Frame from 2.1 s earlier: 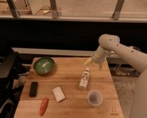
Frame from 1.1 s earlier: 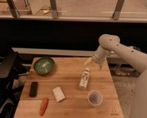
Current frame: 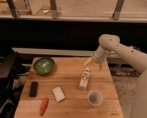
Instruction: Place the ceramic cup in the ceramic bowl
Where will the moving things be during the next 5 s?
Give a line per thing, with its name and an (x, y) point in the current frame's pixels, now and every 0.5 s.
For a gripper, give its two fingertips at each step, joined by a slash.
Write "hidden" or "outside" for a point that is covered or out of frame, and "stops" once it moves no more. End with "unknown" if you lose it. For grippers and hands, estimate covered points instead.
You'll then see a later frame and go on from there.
white ceramic cup: (95, 98) (95, 98) (95, 98) (95, 98) (95, 98) (95, 98) (95, 98) (95, 98) (95, 98) (94, 95) (93, 90)
robot's right gripper: (85, 67)/(99, 70) (84, 72)/(98, 72) (85, 73)/(100, 73) (91, 77)/(106, 75) (91, 77)/(106, 75) (92, 81)/(106, 78) (92, 87)/(107, 85) (95, 93)/(110, 91) (93, 97)/(107, 96) (94, 98)/(103, 98) (97, 95)/(98, 95)

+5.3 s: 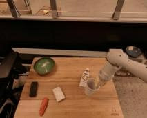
white ceramic cup: (92, 87) (89, 71) (85, 63) (78, 60) (70, 57) (61, 55) (59, 54) (56, 55) (53, 55) (51, 57) (49, 60)
robot's right gripper: (96, 87)/(97, 88) (95, 72)/(95, 72) (89, 64)/(90, 64) (89, 64)/(90, 64) (78, 57)/(78, 57) (67, 55)/(68, 55) (65, 55)/(66, 56) (61, 56)/(62, 56) (57, 56)/(58, 56) (55, 55)/(55, 55) (53, 59)/(53, 59)

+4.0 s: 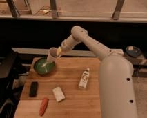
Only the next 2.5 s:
white ceramic cup: (53, 55) (51, 57) (49, 60) (48, 61) (47, 62) (47, 62)
robot's right gripper: (57, 56)/(58, 56) (55, 55)/(55, 55) (53, 59)/(53, 59) (49, 62)/(54, 61) (47, 62)/(56, 62) (48, 57)/(58, 57)

